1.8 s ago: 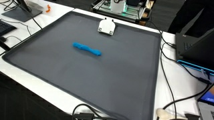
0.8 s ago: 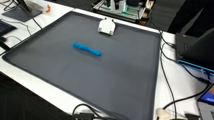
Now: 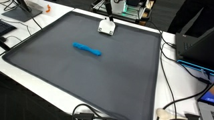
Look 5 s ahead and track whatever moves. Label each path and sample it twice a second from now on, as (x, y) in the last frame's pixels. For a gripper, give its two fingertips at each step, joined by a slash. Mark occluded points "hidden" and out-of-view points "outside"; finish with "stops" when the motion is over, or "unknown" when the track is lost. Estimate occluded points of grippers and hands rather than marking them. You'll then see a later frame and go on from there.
white dough scraper: (107, 27) (107, 27) (106, 27) (105, 27) (104, 26) (104, 24) (103, 19) (107, 10) (108, 9) (107, 12) (106, 15)
gripper: (111, 16)/(112, 21) (110, 20)/(110, 25) (108, 23)/(107, 27) (107, 26)/(107, 28) (106, 27)/(106, 27) (106, 25)/(105, 25) (105, 20)/(105, 20) (108, 11)/(109, 11) (109, 9)/(110, 9) (108, 12)/(109, 12) (106, 11)/(108, 12)

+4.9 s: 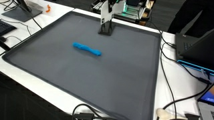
white dough scraper: (107, 12) (103, 22) (100, 32) (99, 40) (97, 44) (96, 47) (95, 50) (95, 50) (95, 51) stops
gripper: (108, 11)/(109, 12) (103, 16)/(105, 17) (100, 29)/(101, 30) (99, 36)/(100, 37) (98, 41)/(99, 42) (96, 44)/(97, 45) (95, 46)/(97, 47) stops

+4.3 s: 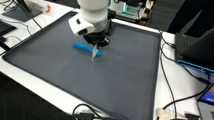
white dough scraper: (95, 51) (96, 50) (97, 49) (98, 48) (98, 47) (99, 46) (100, 47) (98, 47) (96, 40) (93, 37) (92, 39)
gripper: (96, 48)/(97, 48) (96, 48)/(97, 48) (96, 46)/(98, 46) (98, 43)/(99, 44) (98, 40)/(100, 40) (96, 38)/(100, 39) (95, 41)/(101, 43) (98, 43)/(98, 43) (96, 37)/(97, 37) (93, 32)/(93, 32) (92, 36)/(93, 36)

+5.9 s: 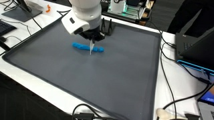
white dough scraper: (92, 46) (92, 47) (91, 48) (92, 49) (92, 48) (93, 48) (93, 45) (93, 42) (92, 39) (90, 36) (88, 36)
gripper: (92, 42)/(93, 42) (92, 43)/(93, 43) (92, 45)/(92, 45) (92, 45)/(93, 45) (92, 45)/(93, 46) (93, 44)/(93, 44) (93, 42)/(94, 42) (93, 38)/(94, 38) (92, 35)/(92, 35) (90, 32)/(90, 32) (87, 31)/(88, 31)

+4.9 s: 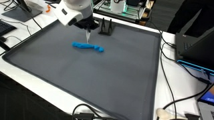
white dough scraper: (88, 35) (87, 38) (86, 41) (85, 43) (85, 45) (86, 45) (86, 45) (87, 44) (88, 42) (88, 41) (87, 39)
gripper: (88, 31)/(89, 31) (85, 34)/(86, 34) (86, 37)/(86, 38) (86, 39)/(86, 39) (86, 41)/(86, 41) (86, 42)/(87, 42) (86, 42)/(87, 42) (87, 41)/(88, 41) (88, 39)/(88, 39) (88, 37)/(89, 37) (87, 35)/(88, 35)

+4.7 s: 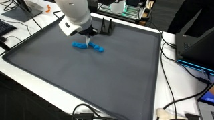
white dough scraper: (88, 40) (86, 38) (84, 34) (81, 36) (79, 37) (78, 40) (78, 42) (79, 43) stops
gripper: (88, 36)/(88, 36) (87, 34)/(87, 34) (84, 31)/(85, 31) (81, 31)/(82, 31) (79, 34)/(80, 34) (79, 38)/(80, 38) (79, 39)/(80, 39) (80, 40)/(80, 40) stops

